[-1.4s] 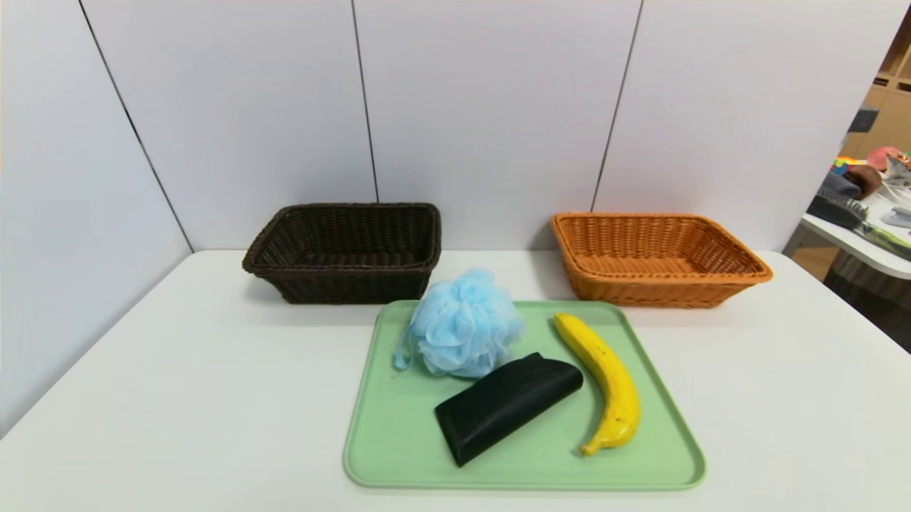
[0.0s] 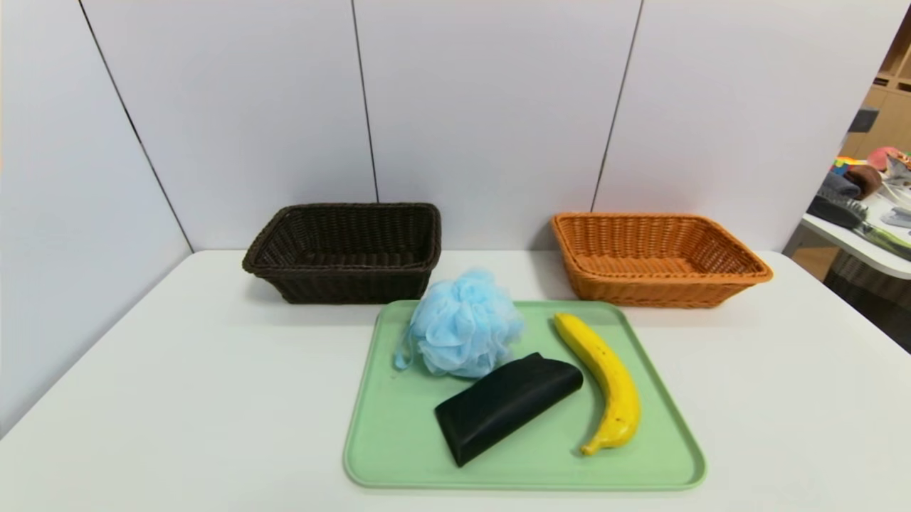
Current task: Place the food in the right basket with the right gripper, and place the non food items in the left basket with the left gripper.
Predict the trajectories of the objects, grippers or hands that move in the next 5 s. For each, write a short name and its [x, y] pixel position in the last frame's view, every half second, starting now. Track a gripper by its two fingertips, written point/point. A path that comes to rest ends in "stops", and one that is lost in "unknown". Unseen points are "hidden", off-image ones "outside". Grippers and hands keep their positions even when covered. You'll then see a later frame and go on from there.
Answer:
robot's left gripper: outside outside outside/[73, 459] [89, 362]/[170, 372] [207, 340]/[272, 357] [269, 339]/[325, 360] [309, 340]/[363, 358] stops
robot's right gripper: outside outside outside [818, 377]/[901, 370] [741, 375]/[808, 362] [697, 378]/[758, 361] [631, 346]/[687, 328] [582, 347]/[641, 327] [572, 342]/[634, 330] [566, 346]/[627, 333] [568, 351]/[628, 337]

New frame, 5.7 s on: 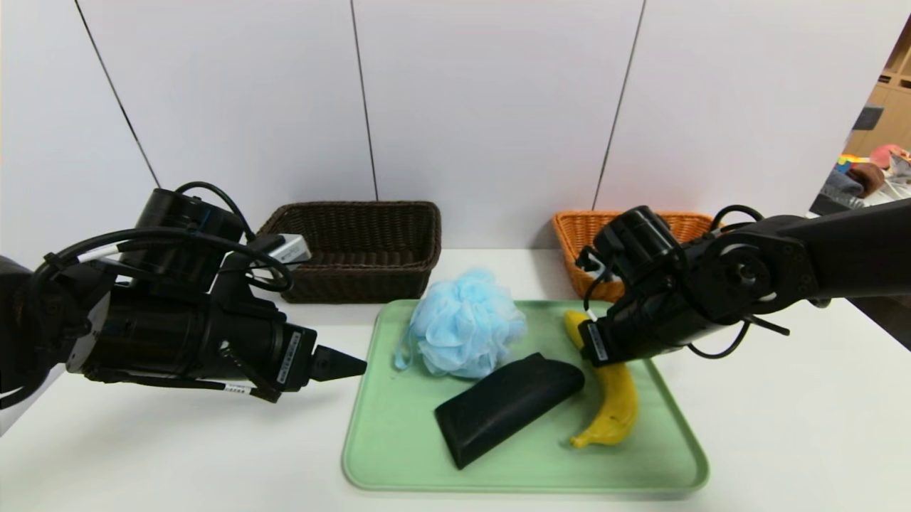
yellow banana: [609, 378] [618, 359] [634, 324] [669, 245] [704, 209] [719, 206] [707, 208] [696, 201] [690, 193] [683, 193] [673, 206]
robot's right gripper: [589, 350]/[605, 346] [591, 341]/[606, 338] [603, 293]/[619, 290] [651, 215]/[668, 215] [699, 183]/[716, 185] [702, 190]/[716, 188] [688, 189]/[701, 183] [668, 189]/[679, 179] [667, 177]/[677, 165] [659, 177]/[665, 163] [648, 196]/[651, 182]

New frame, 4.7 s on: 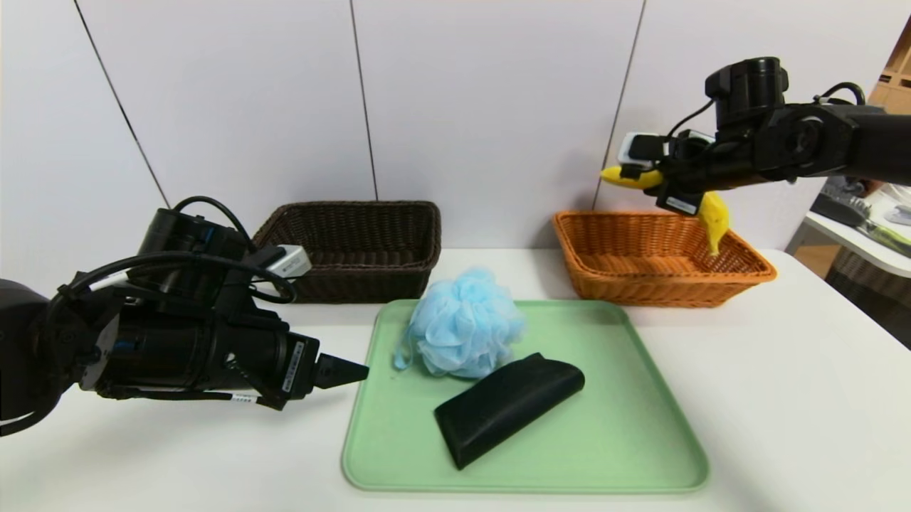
yellow banana: [678, 195] [668, 216] [659, 229] [650, 241] [641, 253] stops
robot's left gripper: [310, 352]/[365, 369] [310, 351]/[365, 368] [313, 351]/[368, 367] [316, 353]/[370, 368] [315, 353]/[369, 368] [314, 350]/[368, 365] [312, 346]/[367, 361] [306, 348]/[361, 362] [301, 344]/[358, 353] [301, 342]/[357, 351] [348, 324]/[404, 343]
robot's right gripper: [652, 186]/[657, 172] [645, 204]/[647, 191] [635, 222]/[636, 209] [630, 236]/[631, 221] [630, 245]/[631, 208] [640, 221]/[652, 173] [659, 198]/[692, 149] [674, 214]/[726, 177] [703, 253]/[775, 241] [743, 339]/[825, 327] [757, 385]/[839, 366]

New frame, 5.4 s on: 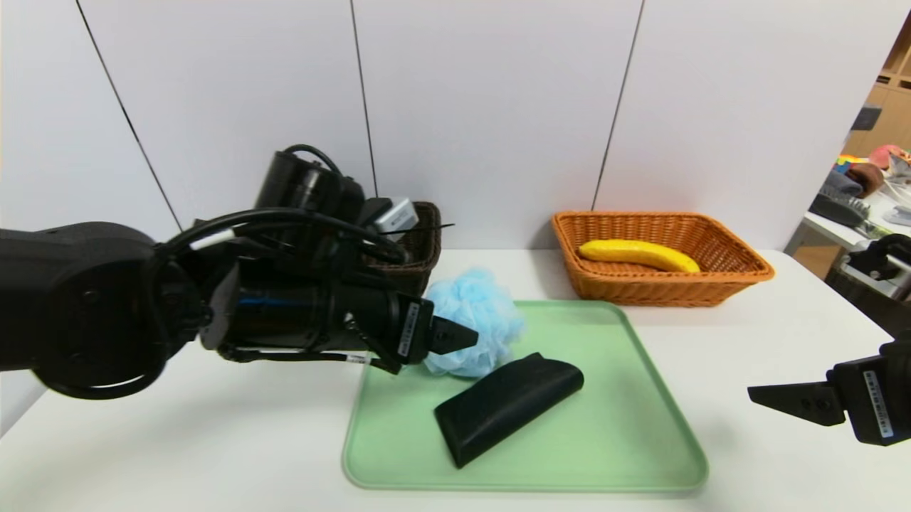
blue bath pouf: [464, 326] [464, 324] [464, 322] [467, 320] [468, 325] [467, 322] [466, 319] [462, 305] [446, 252] [411, 210] [368, 200]
robot's left gripper: [410, 312]/[475, 334] [429, 308]/[500, 322] [416, 298]/[487, 309] [425, 301]/[494, 308] [434, 325]/[500, 330] [435, 336]/[498, 340] [452, 333]/[480, 335] [457, 326]/[468, 327] [453, 284]/[464, 284] [399, 231]/[410, 230] [355, 219]/[365, 218]
robot's right gripper: [753, 387]/[835, 368] [743, 380]/[824, 362] [736, 381]/[815, 362] [734, 384]/[812, 363] [738, 387]/[817, 365] [744, 388]/[822, 365] [749, 388]/[828, 365] [750, 388]/[830, 365] [750, 388]/[830, 365] [749, 392]/[828, 368] [749, 405]/[828, 380]

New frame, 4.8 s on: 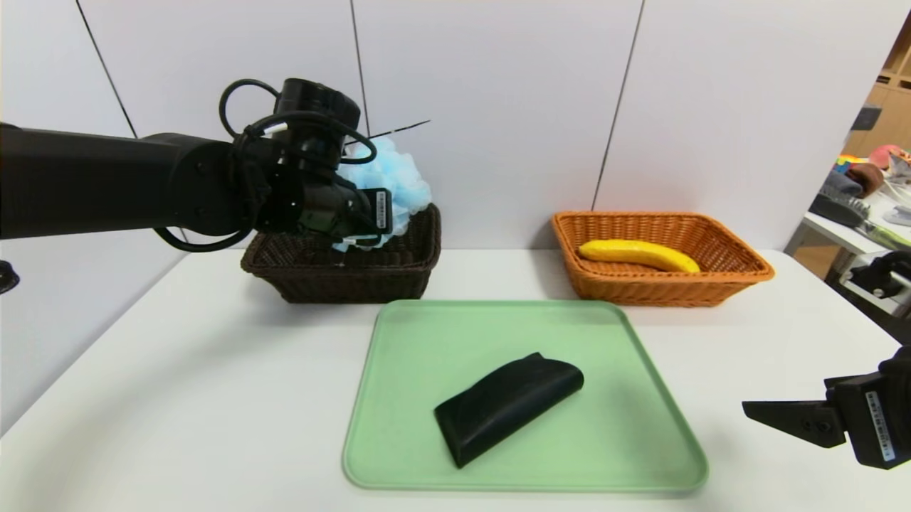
blue bath pouf: [377, 193] [353, 211] [339, 221] [336, 224] [335, 226] [332, 234] stops
robot's left gripper: [368, 218]/[378, 217] [345, 230]/[354, 229] [334, 242]/[342, 241] [328, 245]/[336, 244] [320, 245]/[342, 243] [306, 236]/[349, 232] [288, 199]/[343, 193] [319, 201]/[385, 199] [390, 282]/[463, 299] [449, 347]/[527, 378] [471, 356]/[542, 401]
robot's right gripper: [748, 401]/[827, 377] [749, 411]/[828, 386] [749, 414]/[829, 389] [749, 413]/[829, 388] [750, 413]/[829, 388] [751, 410]/[831, 387] [751, 408]/[831, 385] [748, 403]/[828, 379] [734, 398]/[807, 373] stops

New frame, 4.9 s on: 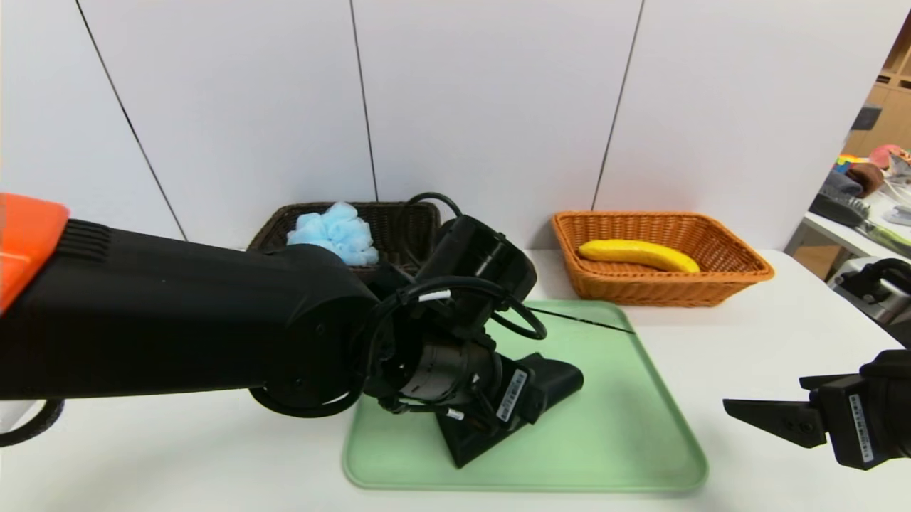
robot's left gripper: [467, 358]/[540, 398] [478, 351]/[542, 405] [483, 359]/[546, 413] [486, 374]/[548, 428] [482, 380]/[544, 431] [479, 381]/[540, 431] [479, 383]/[540, 432] [479, 379]/[539, 429] [479, 372]/[537, 424] [493, 384]/[521, 408] [495, 380]/[516, 397]

